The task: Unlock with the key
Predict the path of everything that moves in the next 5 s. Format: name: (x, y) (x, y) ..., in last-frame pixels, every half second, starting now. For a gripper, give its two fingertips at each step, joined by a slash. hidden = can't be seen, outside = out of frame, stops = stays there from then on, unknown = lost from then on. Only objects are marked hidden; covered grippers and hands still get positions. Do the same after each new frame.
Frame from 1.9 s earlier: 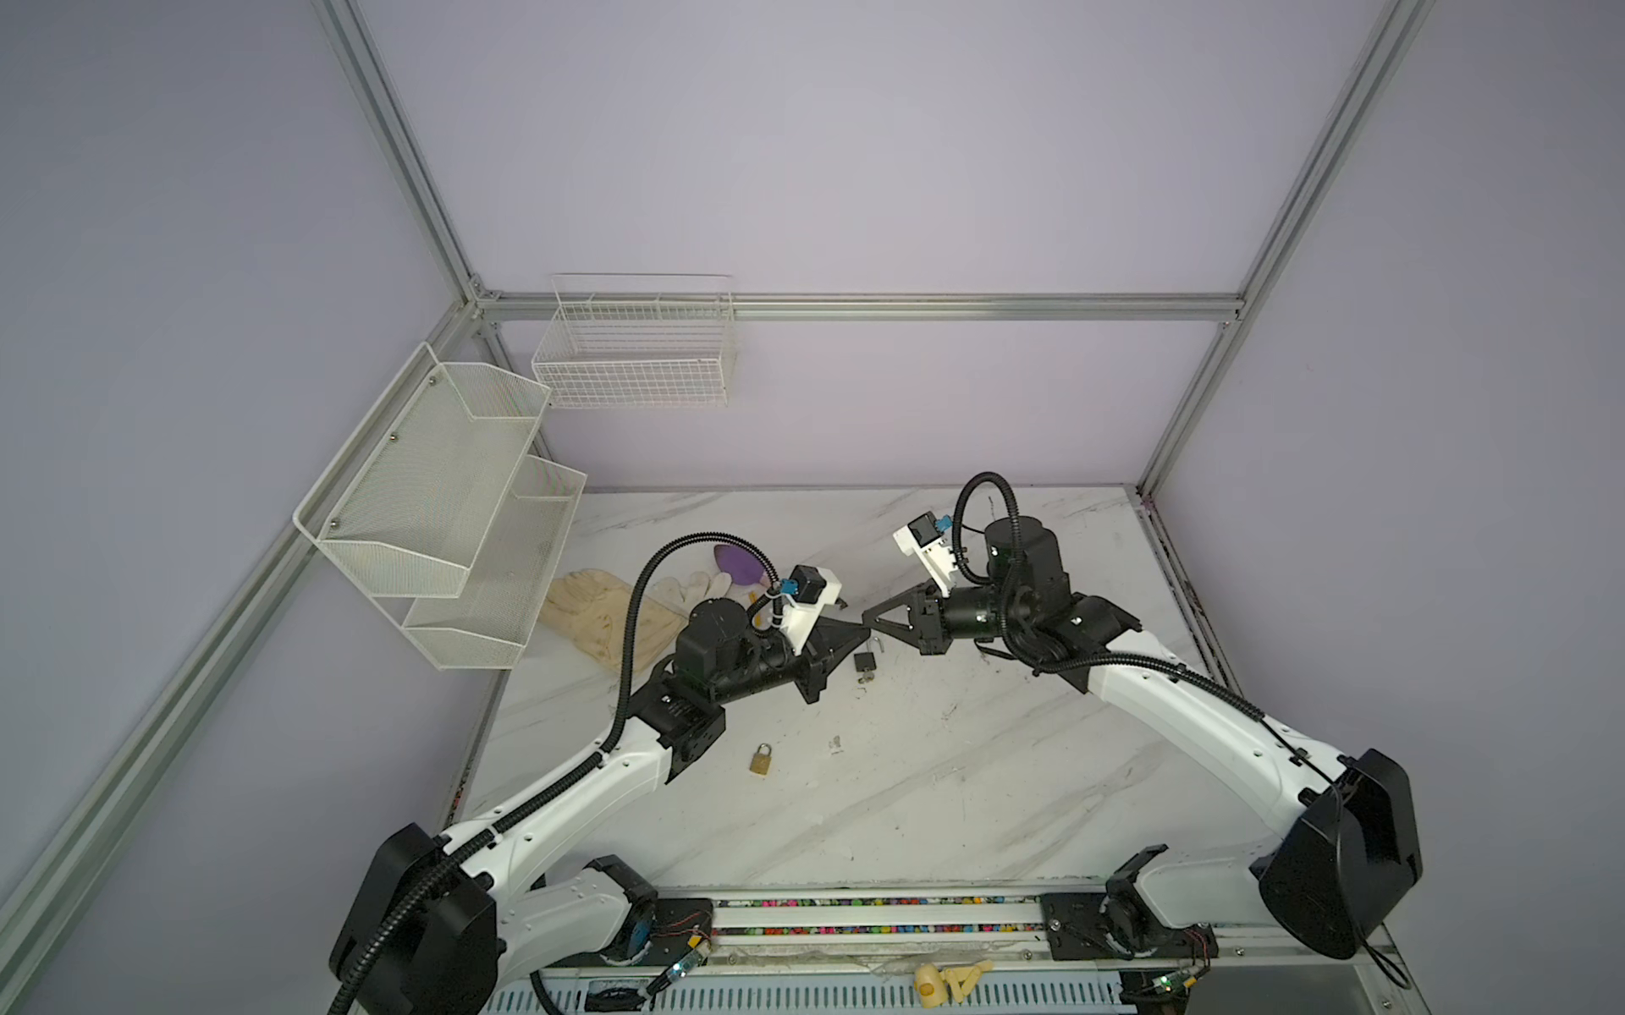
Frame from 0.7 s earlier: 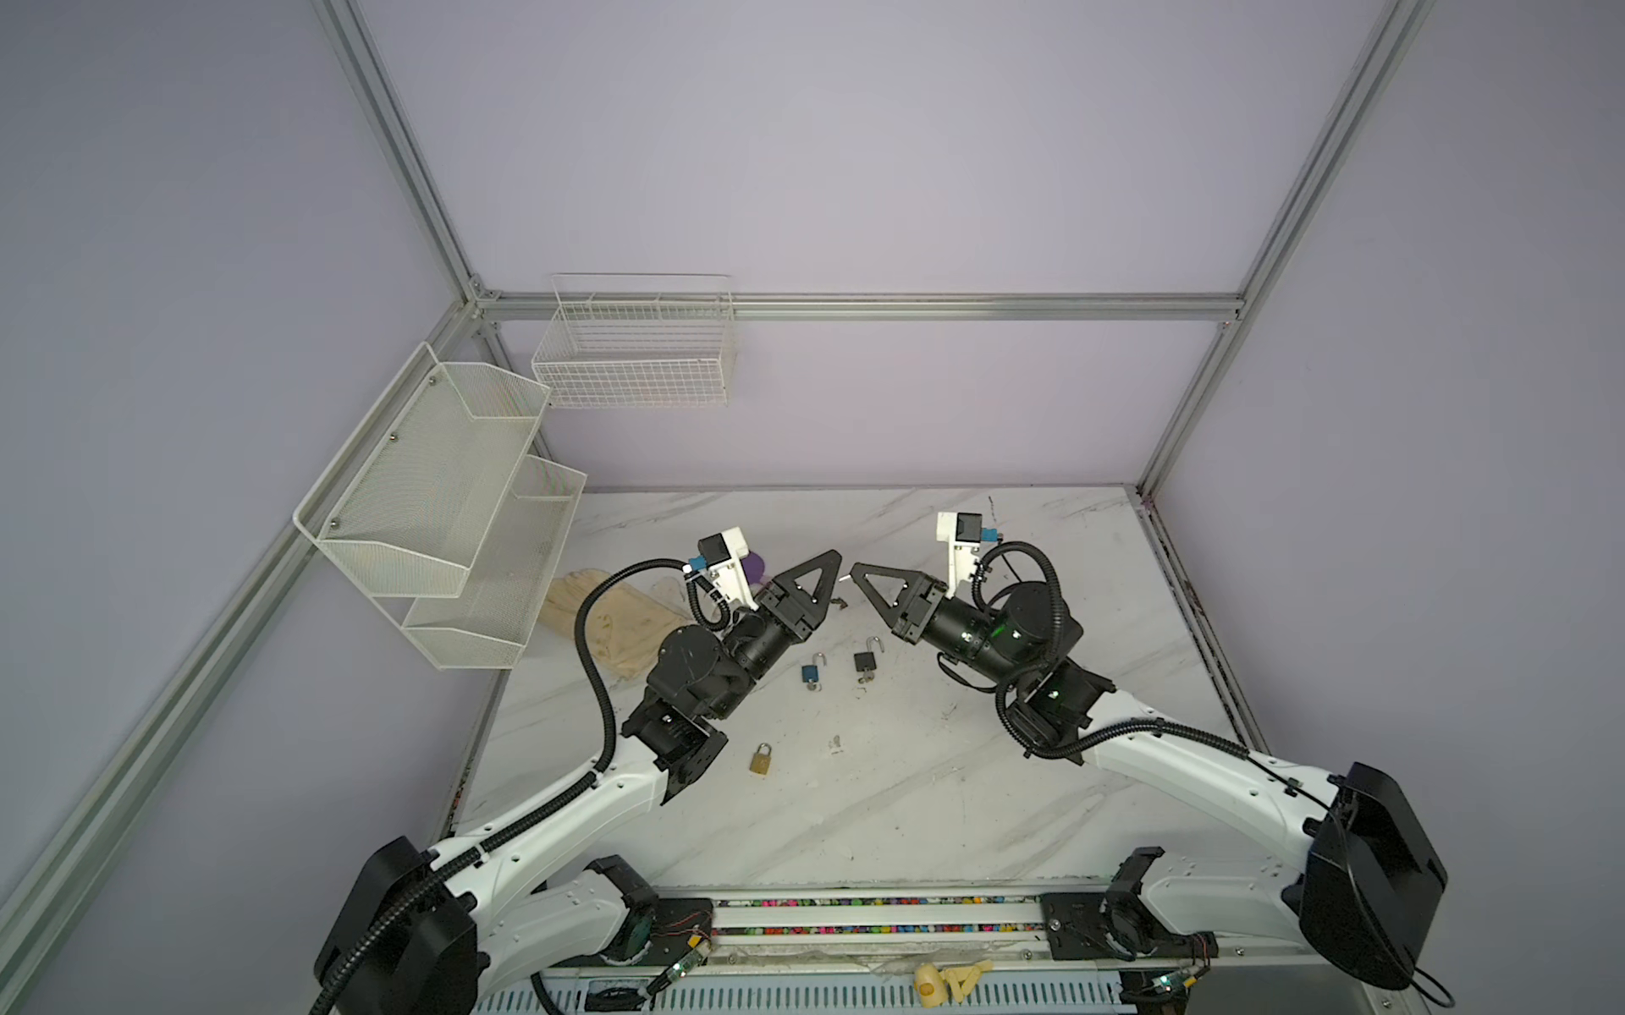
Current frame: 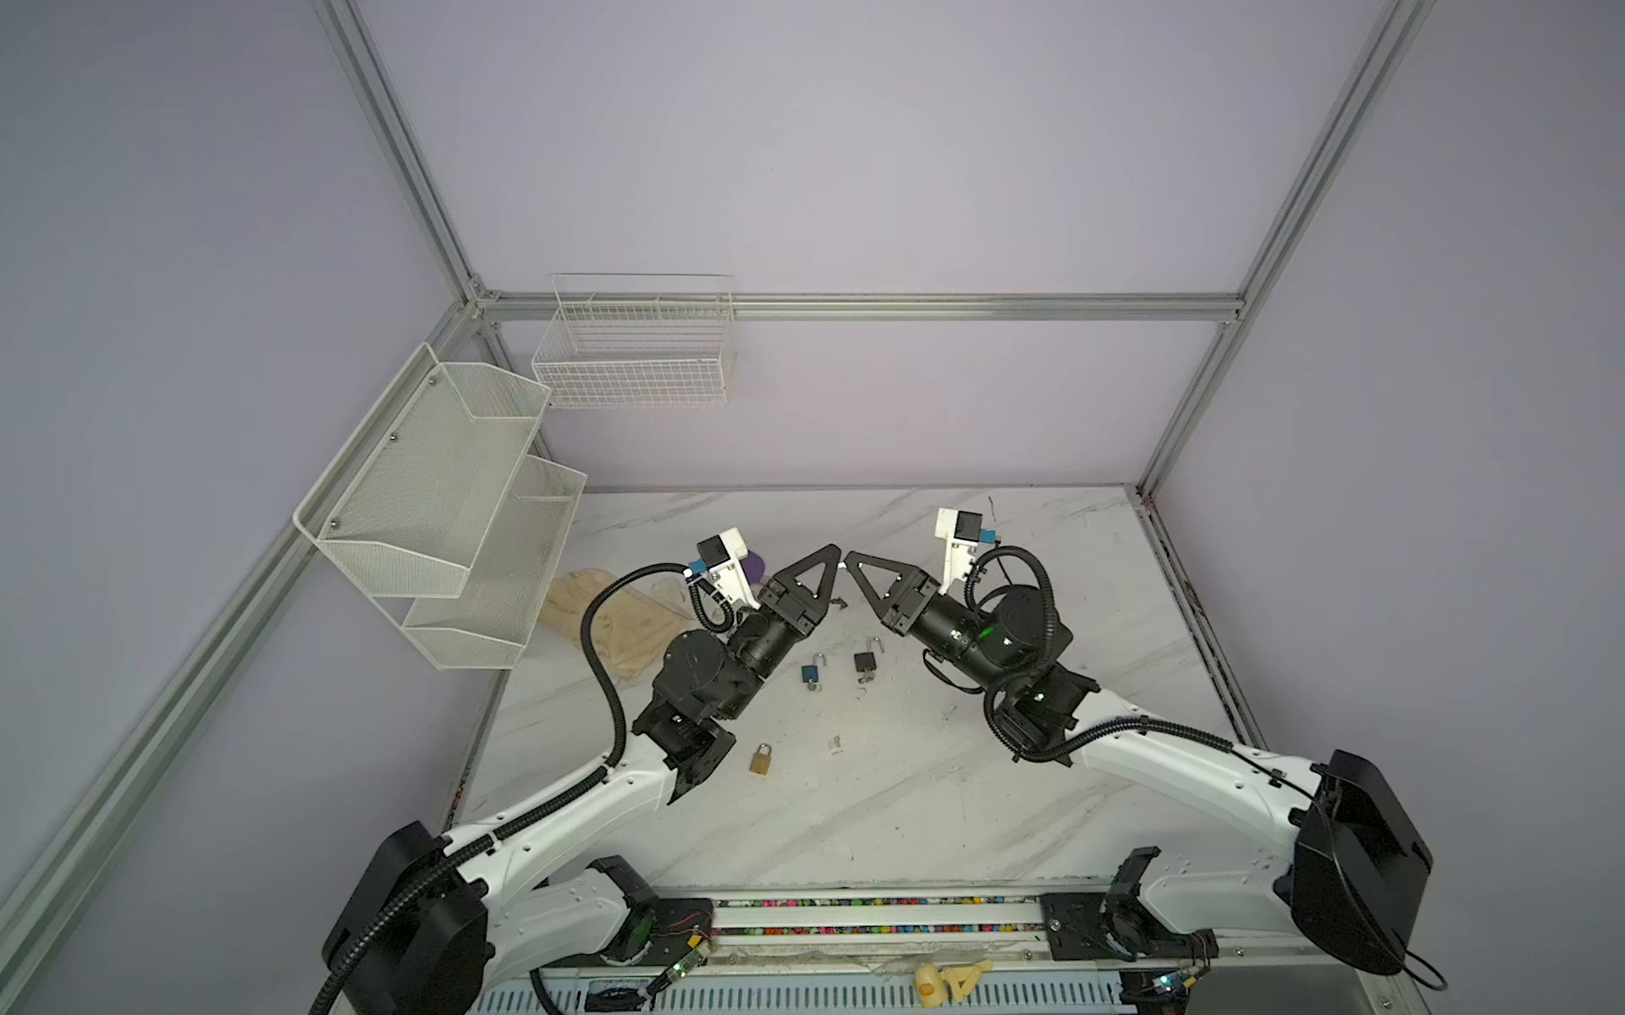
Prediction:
small silver key: (843, 561) (844, 558) (845, 556) (859, 557) (871, 565) (860, 602) stops
robot's left gripper: (833, 554)/(838, 549) (837, 553)/(839, 550) (841, 552)/(841, 552) (837, 552)/(837, 552) (841, 578)/(842, 578) (854, 606)/(855, 606) (858, 604)/(860, 605) stops
robot's right gripper: (848, 558)/(849, 558) (848, 556)/(849, 557) (848, 554)/(849, 554) (849, 553)/(854, 557) (867, 577)/(878, 576) (861, 612)/(867, 605) stops

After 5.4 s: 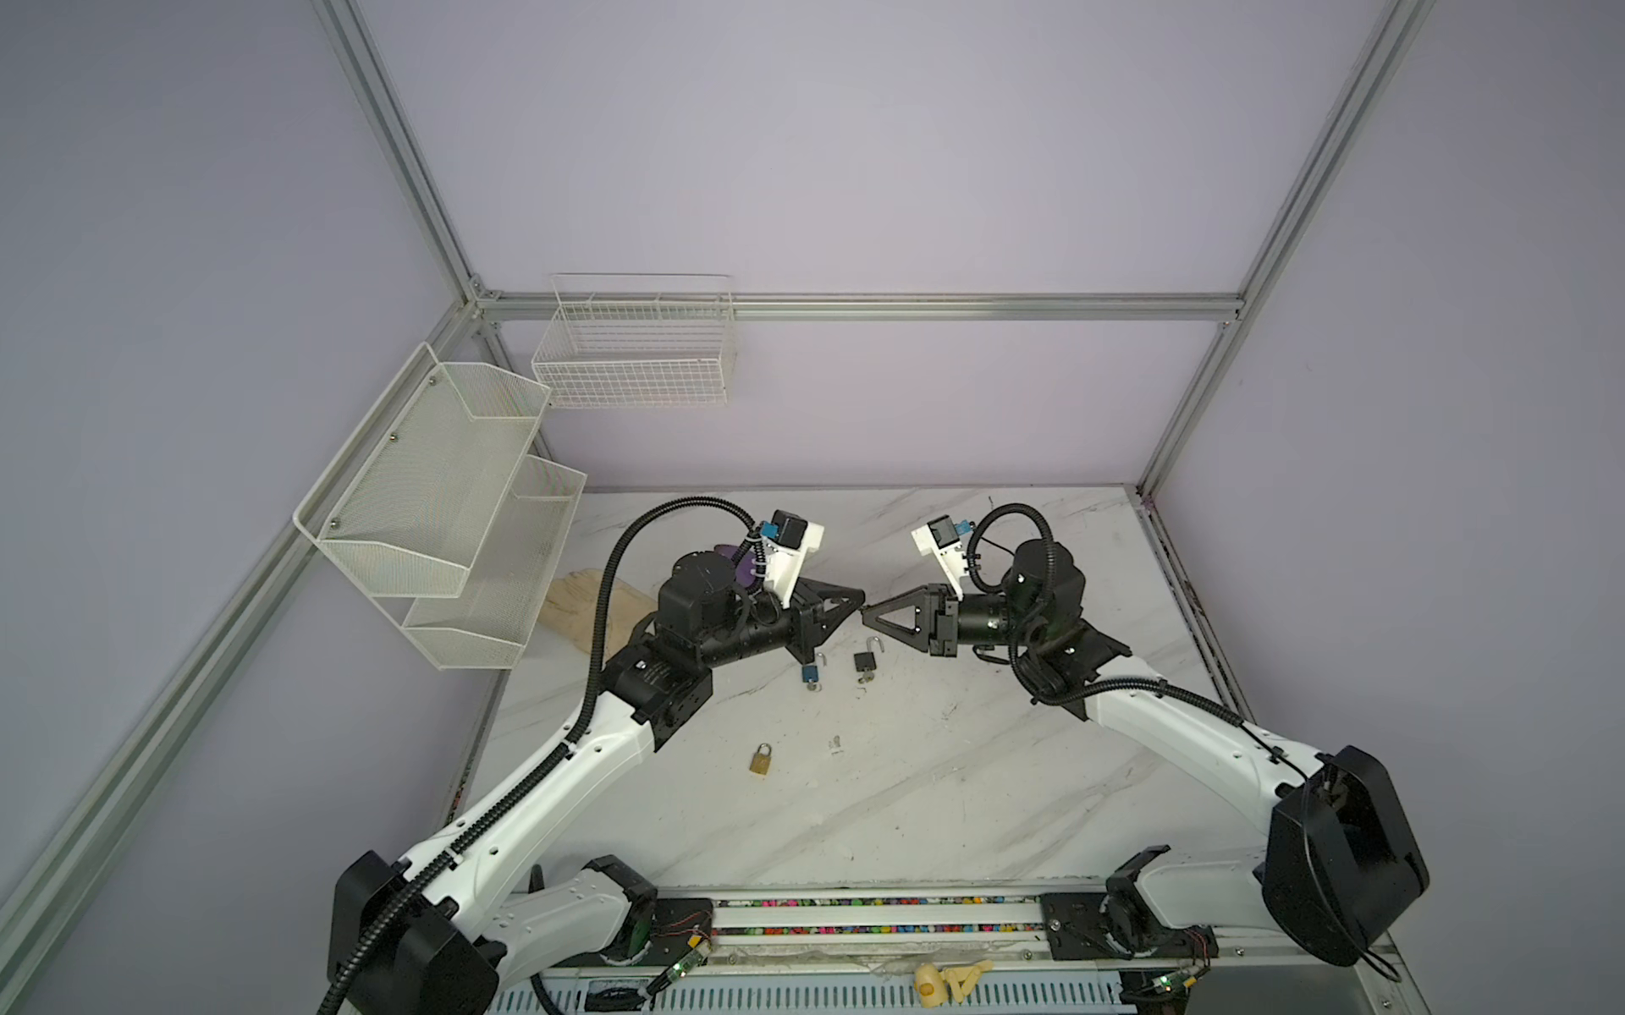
small silver key: (863, 609) (864, 608) (866, 606) (868, 604) (863, 655) (862, 676) stops
robot's left gripper: (862, 596)/(863, 596) (863, 596)/(864, 597) (862, 594)/(863, 595) (844, 583)/(866, 596) (760, 630)/(800, 625) (744, 716)/(785, 707) (760, 747)/(796, 742) (745, 753)/(782, 747) (755, 764)/(781, 761) (756, 764)/(771, 763) (763, 750)/(777, 746)
robot's right gripper: (865, 618)/(866, 616) (865, 616)/(865, 614) (865, 616)/(865, 616) (871, 609)/(871, 608) (887, 640)/(888, 640) (872, 681)/(873, 681) stops

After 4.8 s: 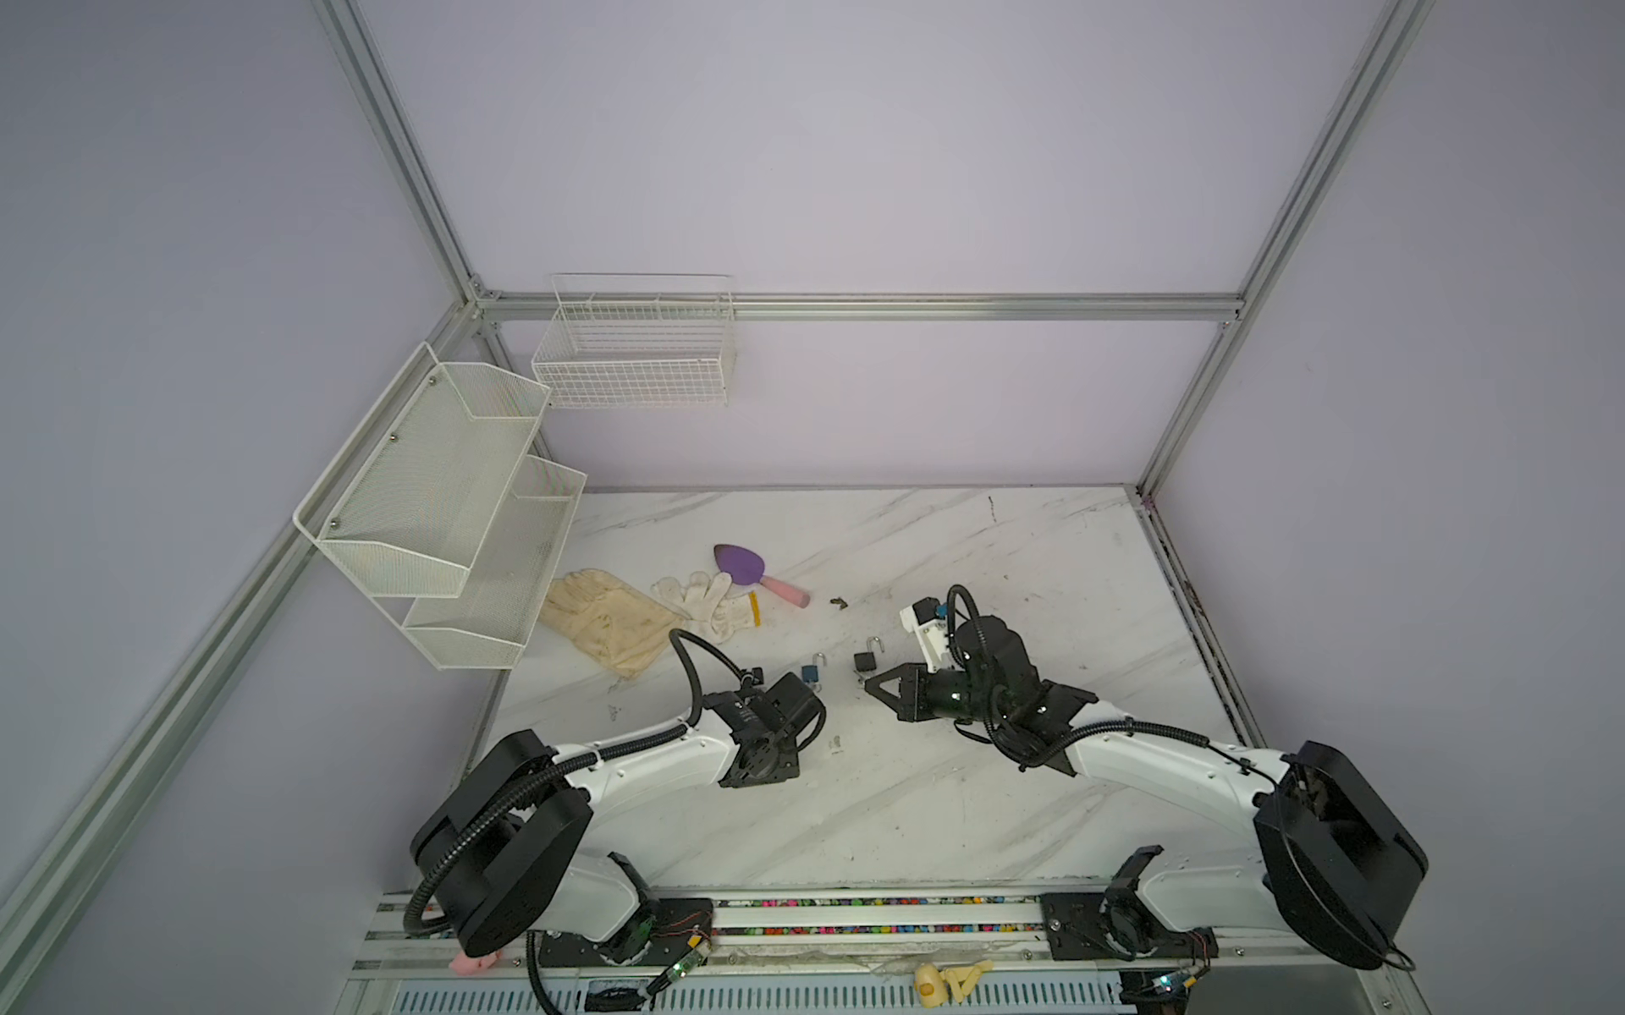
small silver key: (861, 685) (856, 668) (822, 677) (819, 674) (815, 672) stops
robot's left gripper: (757, 764)/(771, 762) (788, 709)/(800, 702) (805, 674)/(812, 663) (801, 665)/(806, 654) (799, 666)/(804, 654) (794, 663)/(799, 651) stops
robot's right gripper: (867, 686)/(868, 686) (871, 672)/(872, 672) (833, 688)/(835, 688) (827, 688)/(829, 688) (822, 682)/(824, 682) stops

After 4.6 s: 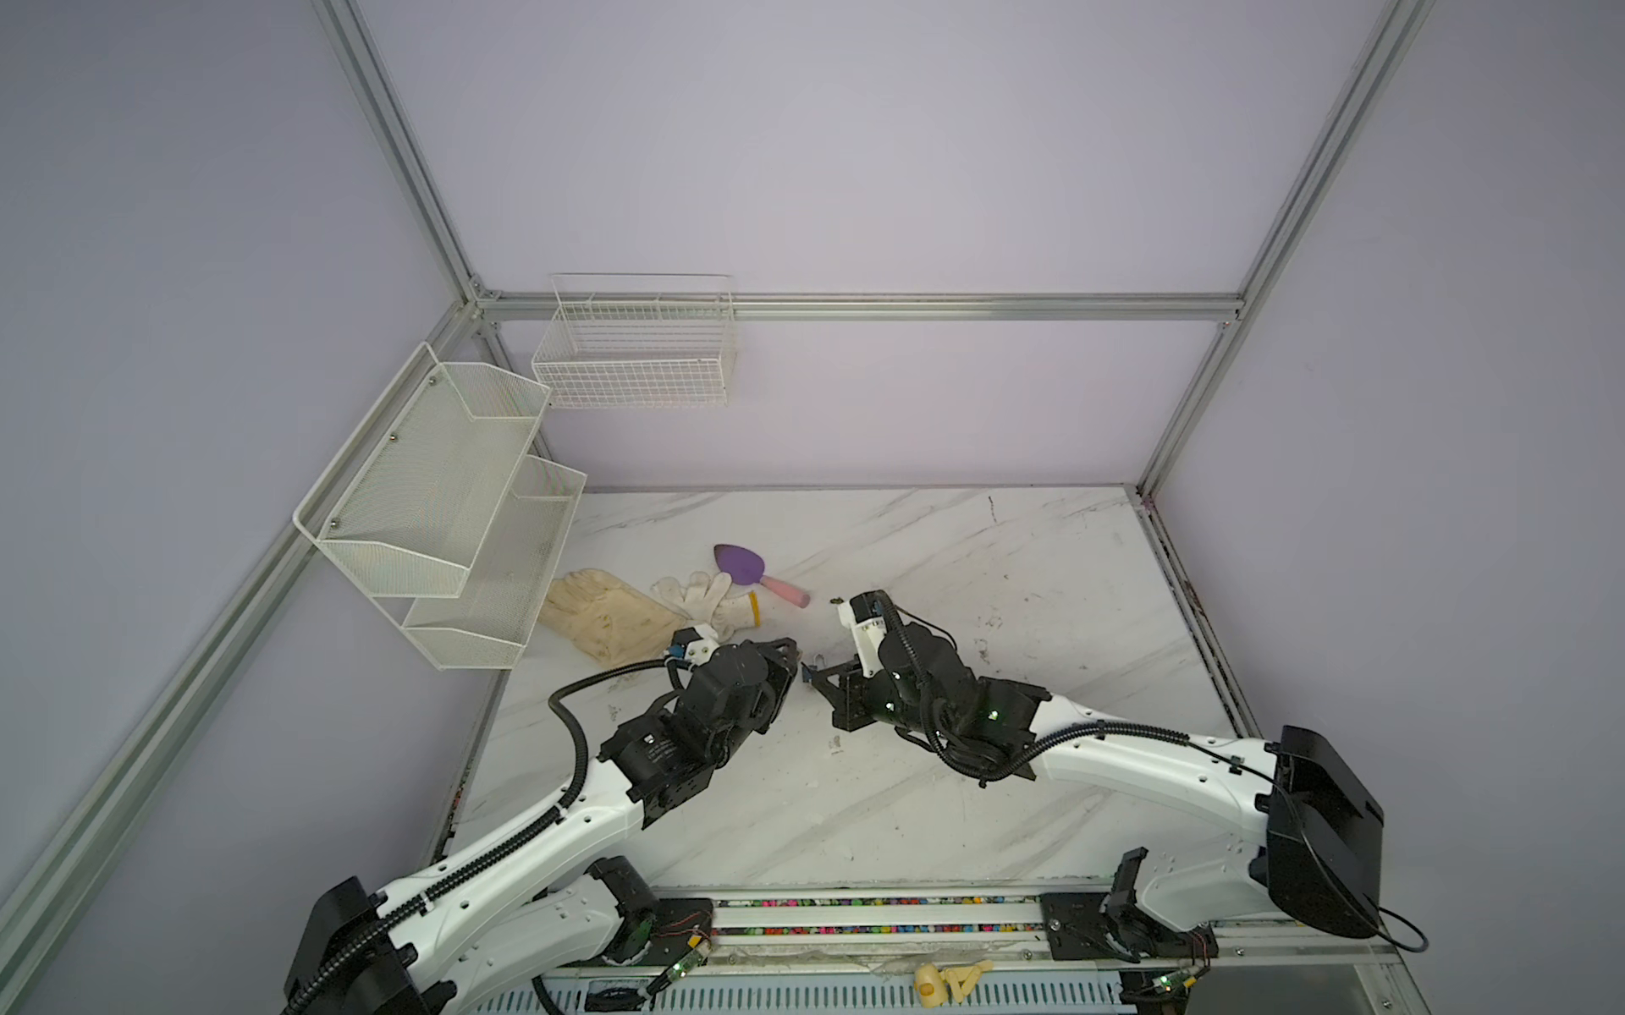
small silver key: (805, 667) (805, 665) (803, 663) (802, 662) (800, 658) (800, 652) (802, 646) (817, 638) (826, 630) stops
robot's left gripper: (787, 655)/(792, 644) (789, 656)/(794, 645) (789, 655)/(793, 643) (789, 654)/(794, 643) (792, 654)/(797, 643) (797, 654)/(803, 643) (796, 638)/(802, 628) (798, 641)/(804, 632) (790, 647)/(801, 643) (817, 641)/(829, 647) (827, 635)/(838, 644)
robot's right gripper: (814, 679)/(816, 678) (814, 675)/(816, 675) (811, 674)/(813, 674) (811, 672)/(813, 671) (804, 667)/(806, 667) (804, 666)/(806, 665) (803, 651)/(804, 652) (815, 653)/(823, 652) (827, 623)/(861, 611) stops

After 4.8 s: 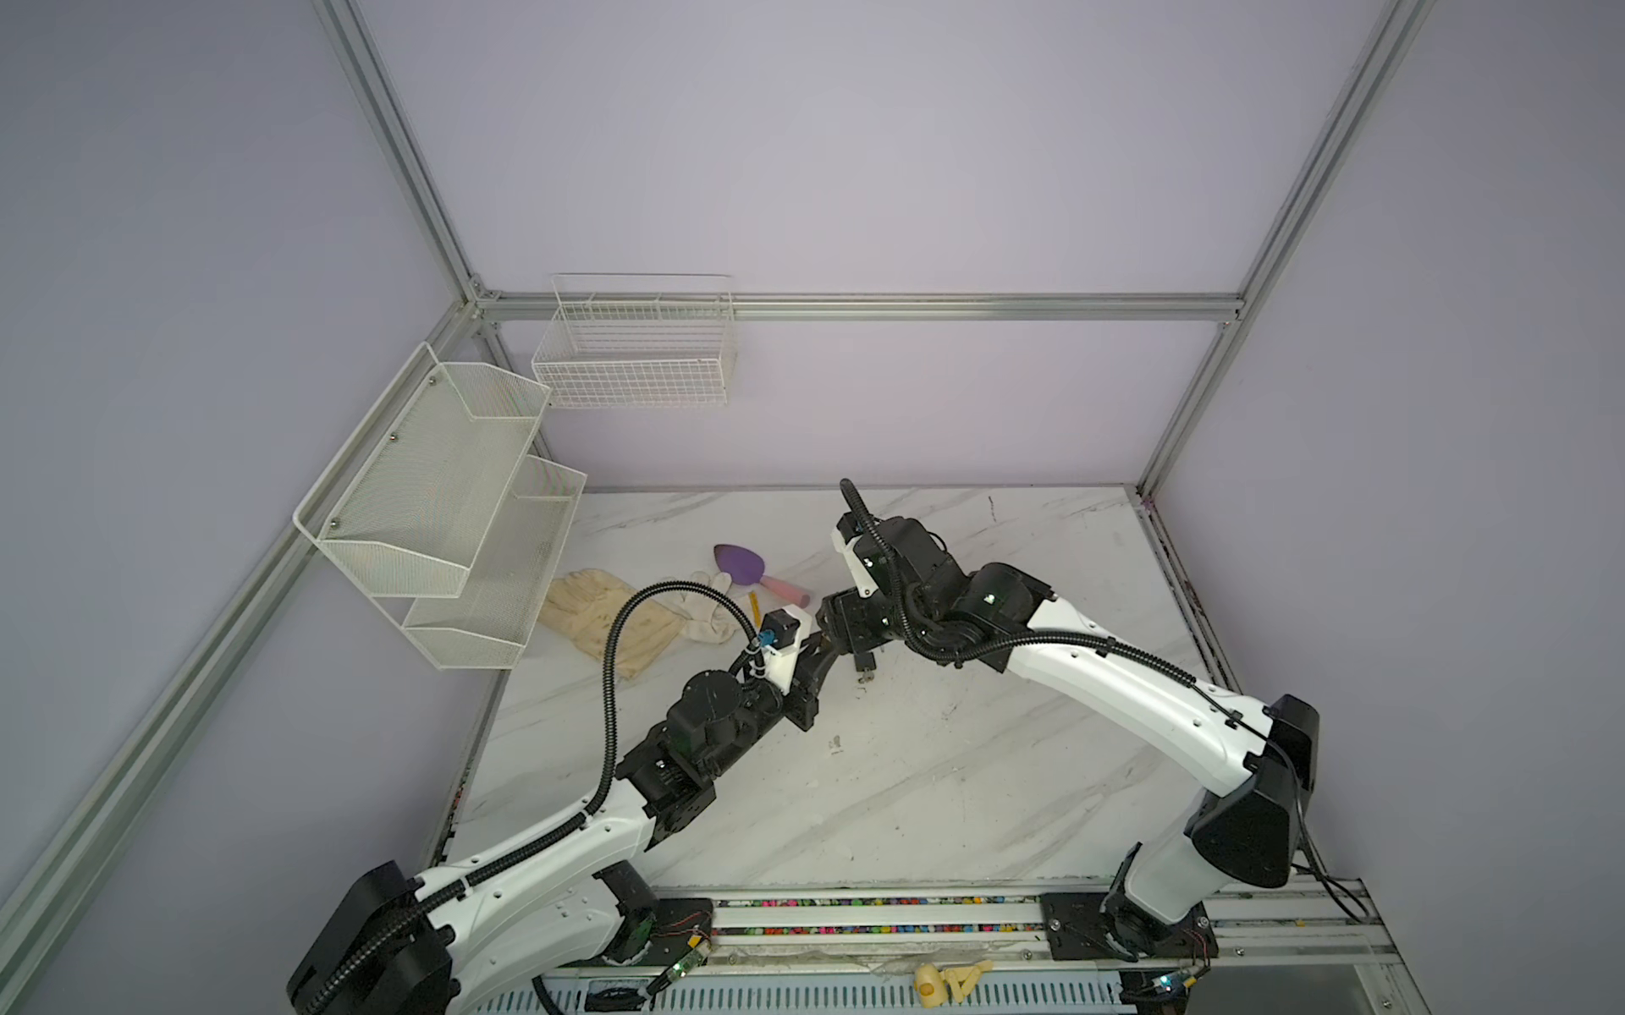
robot's left gripper: (826, 636)/(838, 644) (828, 636)/(839, 645) (828, 640)/(839, 650) (829, 641)/(840, 651) (830, 642)/(841, 652) (828, 641)/(840, 651) (829, 642)/(840, 651) (830, 642)/(841, 652) (832, 644)/(843, 653) (862, 698)/(874, 701) (865, 721)/(877, 722)
robot's right gripper: (818, 619)/(860, 603) (826, 617)/(871, 599) (843, 611)/(888, 594) (846, 615)/(890, 597) (838, 618)/(881, 599) (845, 626)/(888, 608) (854, 632)/(894, 615) (856, 637)/(895, 621) (868, 623)/(911, 608) (953, 596)/(1006, 601) (961, 600)/(1011, 609)

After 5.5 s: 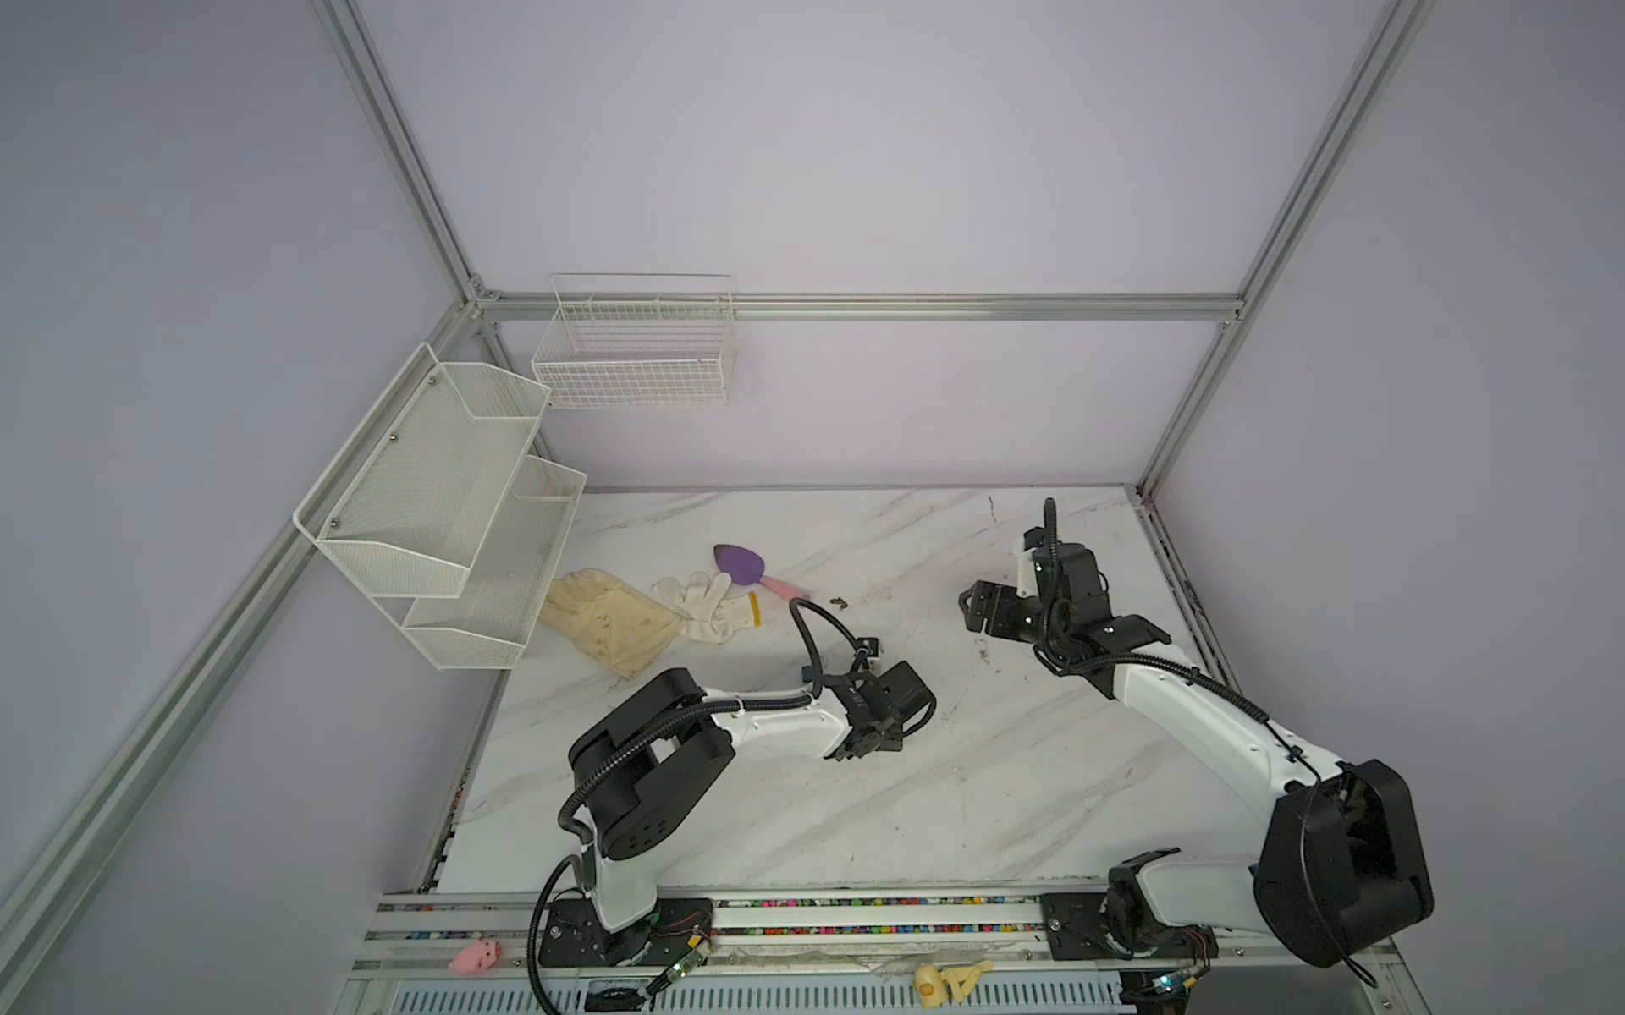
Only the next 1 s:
robot's left gripper: (855, 720)/(885, 722) (759, 622)/(828, 614) (580, 671)/(645, 649)
robot's right gripper: (963, 598)/(1012, 607) (1048, 558)/(1109, 583) (1056, 596)/(1115, 614)

